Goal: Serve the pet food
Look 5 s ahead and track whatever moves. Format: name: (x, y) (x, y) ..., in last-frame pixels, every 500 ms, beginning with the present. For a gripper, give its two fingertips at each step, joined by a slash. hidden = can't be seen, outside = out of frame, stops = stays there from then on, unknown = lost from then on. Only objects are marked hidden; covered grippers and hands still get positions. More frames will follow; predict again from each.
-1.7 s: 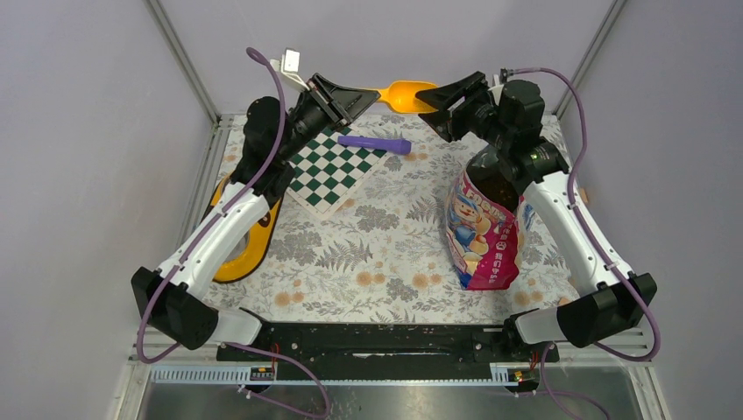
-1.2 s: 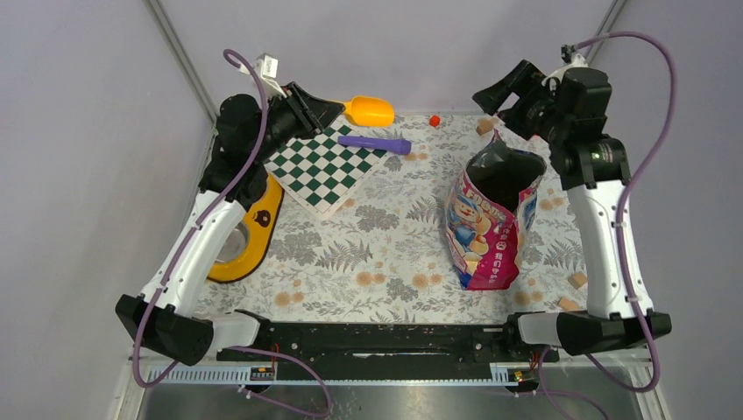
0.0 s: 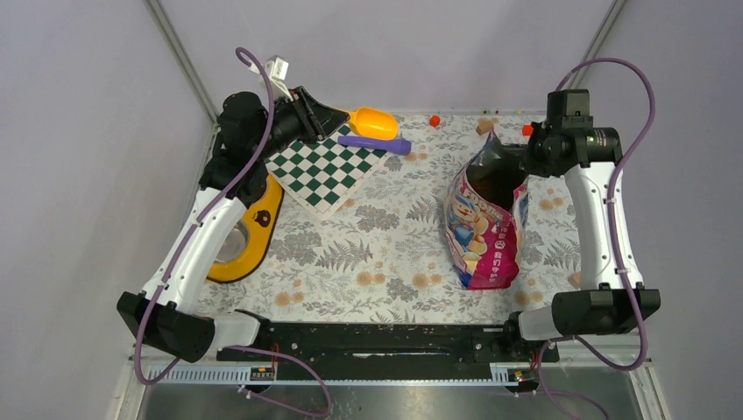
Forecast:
orange plastic scoop: (369, 122) (374, 119) (380, 117) (399, 147) (402, 178) (386, 182) (376, 188) (369, 190) (367, 186) (379, 182) (385, 171)
pink pet food bag: (488, 216) (485, 212) (483, 209) (471, 209) (445, 207) (418, 207) (408, 211) (410, 211) (413, 211) (416, 211) (425, 207)
robot's left gripper: (342, 114)/(347, 114) (343, 112)/(348, 111) (345, 109)/(350, 109) (374, 138)/(377, 138) (380, 165)/(385, 164) (367, 181)/(372, 179) (360, 189)/(365, 186) (350, 183)/(355, 180) (356, 184)/(361, 181) (371, 182)/(374, 178) (367, 162)/(369, 158)
robot's right gripper: (524, 169)/(524, 169) (522, 147)/(522, 147) (509, 148)/(509, 148) (472, 162)/(472, 162) (433, 148)/(433, 148) (384, 164)/(384, 164) (371, 182)/(371, 182) (387, 171)/(387, 171) (388, 172)/(388, 172) (392, 175)/(392, 175) (427, 158)/(427, 158)

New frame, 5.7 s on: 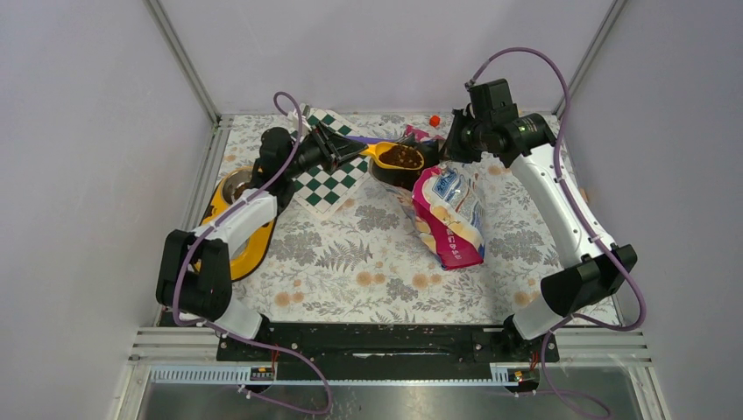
orange plastic scoop: (394, 155) (398, 154) (392, 157) (382, 143) (374, 142) (327, 117) (260, 116) (227, 152) (224, 174) (223, 195) (221, 193)
robot's left gripper: (365, 149)/(366, 145) (373, 144)/(377, 145) (368, 145)/(371, 145) (354, 139)/(354, 135) (345, 140)/(343, 136) (303, 120)/(301, 115) (237, 132)/(236, 127) (206, 167)/(206, 161) (206, 195)/(207, 188) (205, 204)/(206, 197) (203, 192)/(205, 185)

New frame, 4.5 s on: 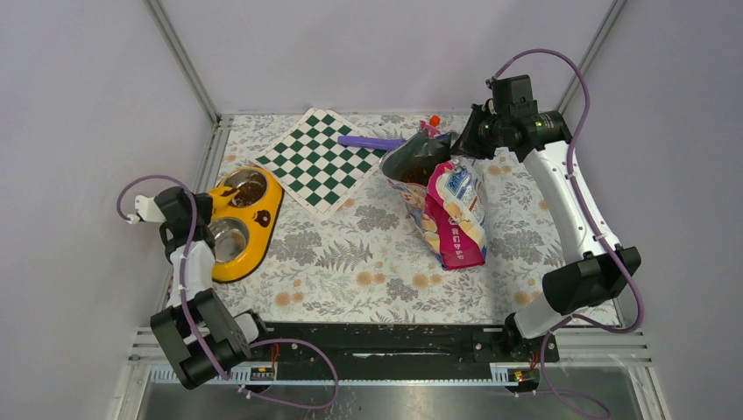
orange plastic scoop: (223, 196) (221, 193) (224, 183) (292, 131) (367, 156) (387, 177) hidden (394, 157) (391, 150) (387, 147) (366, 121)
pink pet food bag: (442, 200) (442, 200) (442, 200) (437, 200) (432, 202) (427, 203) (425, 203) (433, 202) (435, 200) stops
robot's left gripper: (204, 202)/(205, 195) (203, 191)/(205, 184) (204, 181)/(207, 174) (268, 132)/(271, 128) (340, 149)/(343, 148) (379, 172)/(384, 170) (390, 172)/(394, 170) (372, 149)/(375, 146) (364, 141)/(366, 137) (359, 143)/(359, 139) (335, 120)/(334, 116)
robot's right gripper: (452, 151)/(452, 151) (452, 151)/(452, 151) (451, 152)/(451, 152) (435, 155)/(435, 155) (417, 156)/(417, 156) (408, 160)/(408, 160) (404, 160)/(404, 160) (421, 154)/(421, 154) (431, 151)/(431, 151) (437, 148)/(437, 148) (442, 147)/(442, 147)

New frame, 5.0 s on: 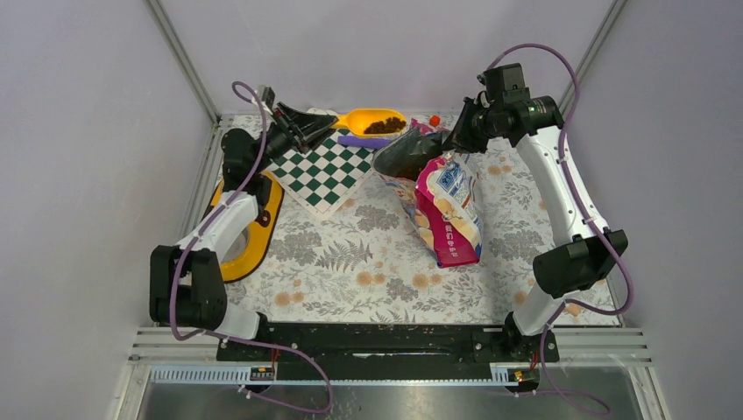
orange plastic scoop: (369, 122) (309, 104) (248, 119) (224, 168) (226, 194) (228, 193) (229, 176) (304, 120) (365, 135) (382, 169) hidden
robot's left gripper: (338, 121)/(336, 117) (280, 100)/(278, 96) (216, 136)/(216, 130) (205, 178)/(205, 171) (210, 202)/(211, 195) (210, 194)/(212, 187) (203, 172)/(208, 166) (279, 112)/(282, 109) (339, 128)/(340, 125) (367, 161)/(370, 158) (395, 171)/(400, 168)
robot's right gripper: (442, 147)/(442, 147) (444, 148)/(444, 148) (445, 147)/(445, 147) (447, 147)/(447, 147) (448, 147)/(448, 147) (448, 147)/(448, 147) (448, 147)/(448, 147) (441, 149)/(441, 149) (430, 150)/(430, 150) (418, 151)/(418, 151) (407, 155)/(407, 155)

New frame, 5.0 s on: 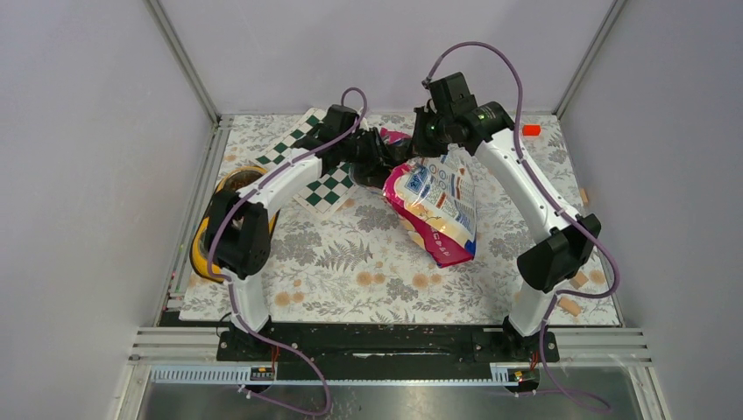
orange plastic scoop: hidden (390, 172) (381, 155) (371, 148) (361, 144) (342, 115) (321, 95) (292, 81) (257, 106) (231, 140) (219, 176)
robot's left gripper: (395, 171)/(400, 168) (391, 170)/(394, 165) (359, 148)/(360, 143) (344, 142)/(345, 137) (334, 139)/(335, 134) (312, 113)/(311, 108) (290, 100)/(288, 94) (259, 95)/(256, 90) (230, 126)/(228, 121) (205, 163)/(205, 157) (196, 202)/(196, 195)
robot's right gripper: (407, 155)/(407, 155) (408, 154)/(408, 154) (420, 151)/(420, 151) (425, 149)/(425, 149) stops

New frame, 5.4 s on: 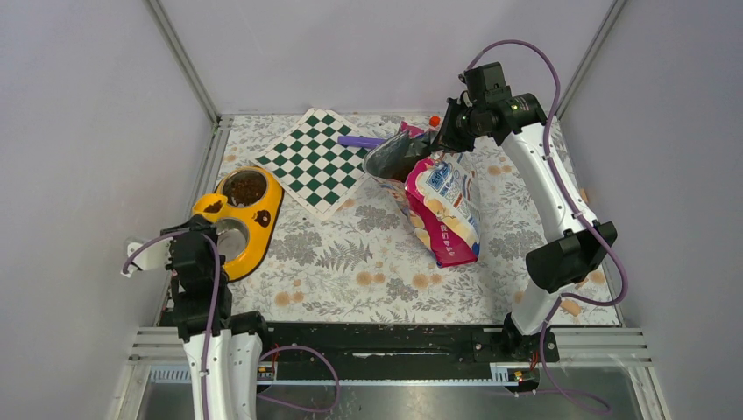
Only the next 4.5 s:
orange plastic scoop: (209, 209) (211, 223) hidden hidden (353, 143) (360, 143) hidden hidden (392, 151) (385, 142)
robot's left gripper: (196, 224)/(197, 216) (194, 244)/(196, 237) (188, 248)/(190, 240) (209, 195)/(213, 189) (310, 148)/(315, 148) (353, 143)/(357, 141) (397, 170)/(403, 169) (396, 167)/(400, 164) (371, 144)/(372, 140) (356, 138)/(356, 133)
robot's right gripper: (431, 148)/(431, 148) (431, 148)/(431, 148) (431, 148)/(431, 148) (427, 149)/(427, 149) (418, 151)/(418, 151) (413, 153)/(413, 153) (413, 153)/(413, 153) (414, 152)/(414, 152) (430, 149)/(430, 149) (437, 148)/(437, 148)

